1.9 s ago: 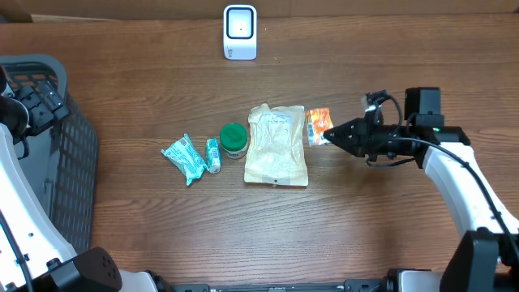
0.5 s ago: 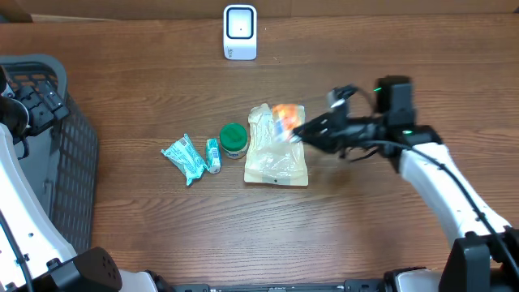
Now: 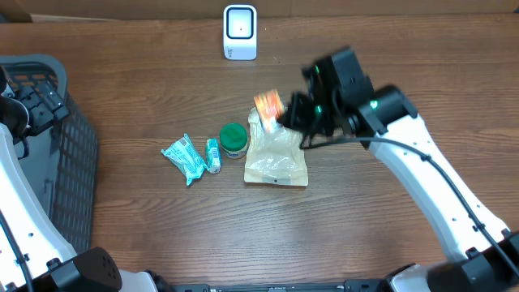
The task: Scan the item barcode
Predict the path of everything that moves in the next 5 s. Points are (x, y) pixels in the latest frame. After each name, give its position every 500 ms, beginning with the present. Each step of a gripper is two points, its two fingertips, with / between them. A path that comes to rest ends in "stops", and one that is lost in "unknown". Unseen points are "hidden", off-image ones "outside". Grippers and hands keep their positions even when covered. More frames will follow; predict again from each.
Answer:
orange tissue pack: (270, 110) (229, 18) hidden hidden hidden hidden (332, 69) (376, 129) (388, 142) (390, 144) hidden
robot's right gripper: (280, 121)/(281, 121) (244, 33)/(244, 33) (234, 19)/(234, 18) (247, 26)/(247, 26) (246, 34)/(246, 33) (257, 39)/(257, 39) (355, 78)/(356, 78) (380, 130)/(393, 137) (355, 128)/(380, 142) (306, 135)/(328, 144) (266, 140)/(281, 148)

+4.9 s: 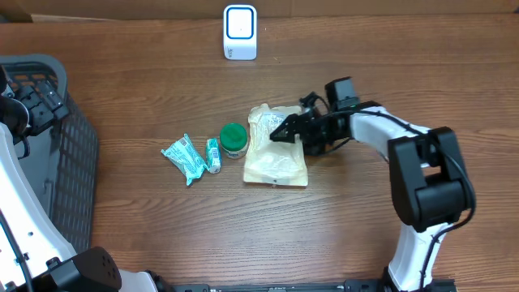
beige food pouch: (276, 145) (274, 146) (285, 143) (314, 125) (293, 122) (279, 130) (278, 131) (278, 131) (275, 133) (270, 135) (264, 138)
white jar with green lid: (234, 140) (227, 140) (222, 140) stops
robot's right gripper: (271, 139)/(288, 148) (269, 145)/(269, 145) (293, 143)/(293, 143) (332, 129)/(332, 129) (284, 139)/(310, 121) (272, 152)/(307, 141) (273, 154)/(283, 153) (292, 103)/(314, 102) (289, 130)/(307, 131) (290, 139)/(307, 143) (284, 137)/(300, 141)

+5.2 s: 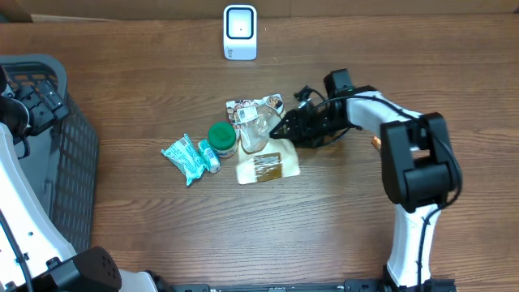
beige food pouch: (262, 139) (256, 139) (254, 133) (268, 108) (281, 108) (285, 108) hidden (256, 28) (261, 31) (257, 31) (259, 26)
white jar with green lid: (222, 140) (216, 138) (211, 136) stops
robot's right gripper: (269, 137)/(282, 143) (243, 142)/(247, 144) (250, 144)/(252, 145) (264, 115)/(265, 114) (274, 120)/(275, 118) (282, 113)/(284, 112) (264, 26)/(266, 25) (258, 23)/(261, 21) (273, 32)/(274, 30) (267, 34)/(267, 32) (270, 38)/(271, 37)

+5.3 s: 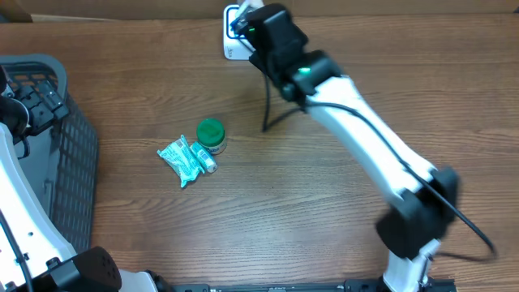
beige food pouch: (261, 23) (325, 75) (385, 116) (401, 142) (388, 126) (374, 106) stops
robot's right gripper: (271, 39)/(272, 38) (312, 97)/(313, 97) (395, 115)/(396, 116) (399, 142)/(408, 151) (368, 111)/(396, 125) (339, 112)/(366, 120) (271, 109)/(304, 108) (206, 126)/(243, 114) (194, 134)/(228, 120) (204, 144)/(231, 132) (224, 163)/(245, 145)

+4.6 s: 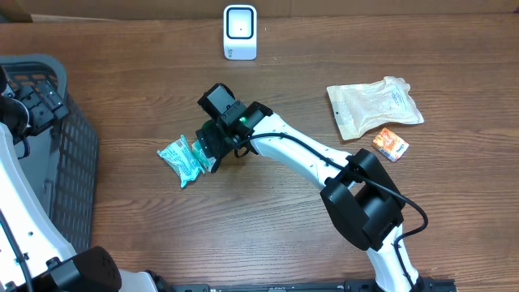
white jar with green lid: (213, 136) (216, 139) (216, 139) (216, 139) (217, 139) (226, 142) hidden (234, 144) hidden hidden (235, 145)
robot's right gripper: (206, 145)/(232, 134) (224, 164)/(246, 144) (204, 145)/(233, 124) (207, 123)/(244, 126) (204, 134)/(237, 136) (212, 141)/(241, 135) (235, 152)/(258, 133) (222, 160)/(246, 134) (222, 161)/(243, 132) (219, 155)/(235, 126) (225, 147)/(240, 122)

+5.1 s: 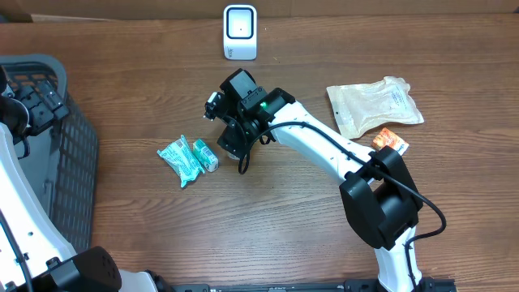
white jar with green lid: (235, 144) (234, 143) (232, 145) (241, 116) (251, 97) (250, 96) (258, 100) (252, 65) (242, 20) (237, 5) (235, 9)
small teal tissue pack: (206, 155) (206, 155) (206, 155) (209, 153) (216, 150) stops
robot's right gripper: (226, 148)/(240, 123) (228, 148)/(240, 129) (223, 146)/(240, 132) (223, 111)/(240, 115) (254, 80)/(265, 98) (251, 80)/(263, 95) (249, 96)/(270, 97) (241, 26)/(265, 16) outside (230, 18)/outside (230, 26)/(238, 6)

